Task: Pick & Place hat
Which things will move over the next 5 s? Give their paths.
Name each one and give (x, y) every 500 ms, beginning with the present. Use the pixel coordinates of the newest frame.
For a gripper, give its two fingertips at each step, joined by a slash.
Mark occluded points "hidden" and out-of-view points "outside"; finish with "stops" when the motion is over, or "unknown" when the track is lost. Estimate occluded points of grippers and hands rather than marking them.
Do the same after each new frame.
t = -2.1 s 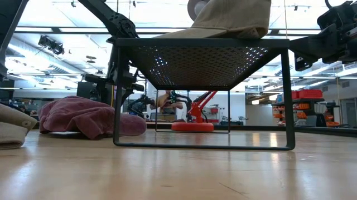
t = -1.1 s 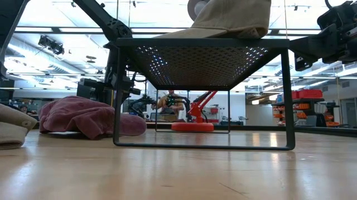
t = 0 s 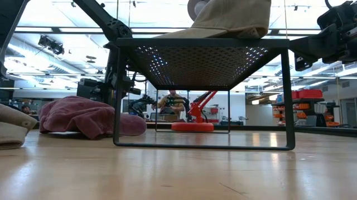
tan baseball cap: hidden hidden hidden hidden hidden (110, 110) (109, 103) (109, 94) (112, 77) (121, 53) (130, 34)
robot's left gripper: (111, 113)/(105, 112) (110, 113)/(107, 113) (108, 113)/(107, 113) (107, 112)/(106, 112) (106, 105)/(106, 105) (106, 95)/(106, 95) (106, 87)/(105, 87) (107, 76)/(106, 76) (115, 57)/(115, 57) (125, 34)/(125, 34) (131, 14)/(131, 14)

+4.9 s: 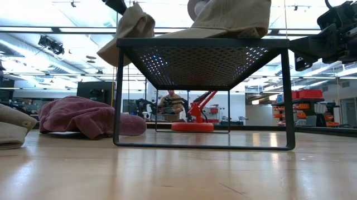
tan baseball cap: (129, 36) (134, 26) (139, 17) (145, 11) (152, 8) (158, 7) (170, 11) (181, 12) (183, 12) (185, 12) (187, 12)
robot's left gripper: (130, 17)/(130, 17) (135, 5)/(135, 5) outside outside outside outside outside outside outside outside outside

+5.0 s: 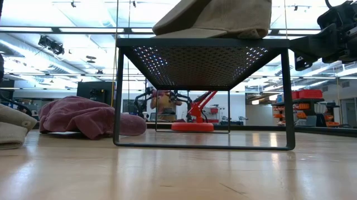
tan baseball cap: (187, 12) (190, 11) (192, 11) (198, 11) (209, 13) stops
robot's left gripper: outside outside outside outside outside outside outside outside (133, 13)/(132, 0) (106, 43)/(108, 34) (111, 45)/(99, 41)

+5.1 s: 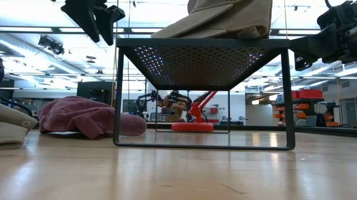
maroon baseball cap: (88, 118) (88, 118) (88, 118) (88, 118) (88, 118) (88, 118) (88, 119) (88, 119) (86, 119) (82, 117) (78, 103)
robot's left gripper: (111, 44)/(98, 41) (110, 42)/(90, 43) (108, 42)/(86, 46) (99, 59)/(79, 62) (81, 84)/(64, 86) (85, 94)/(69, 96) (84, 102)/(68, 104) (82, 105)/(73, 106) (78, 106)/(76, 106) (74, 103)/(73, 104) (84, 78)/(83, 79)

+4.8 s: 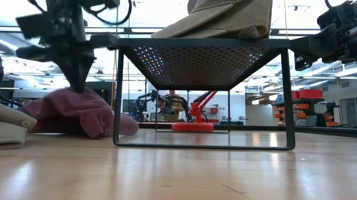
maroon baseball cap: (79, 114) (77, 87) (75, 59) (87, 38) (110, 24) (132, 17) (139, 14) (152, 14) (163, 17) (189, 16) (197, 16)
robot's left gripper: (80, 92)/(79, 92) (85, 64)/(84, 64) (85, 40)/(85, 40) (99, 16)/(99, 16) outside outside outside outside outside (178, 1)/(178, 1) (185, 5)/(185, 5)

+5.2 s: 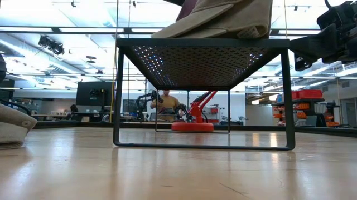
maroon baseball cap: (201, 16) (204, 16) (206, 16) (208, 16) (211, 16) stops
robot's left gripper: (189, 5)/(189, 5) (192, 1)/(192, 1) outside (192, 3)/(193, 3) (196, 12)/(196, 12) (196, 16)/(196, 16) (197, 17)/(197, 17) (197, 17)/(197, 17) (200, 12)/(200, 12) (197, 17)/(197, 17) (197, 18)/(197, 18)

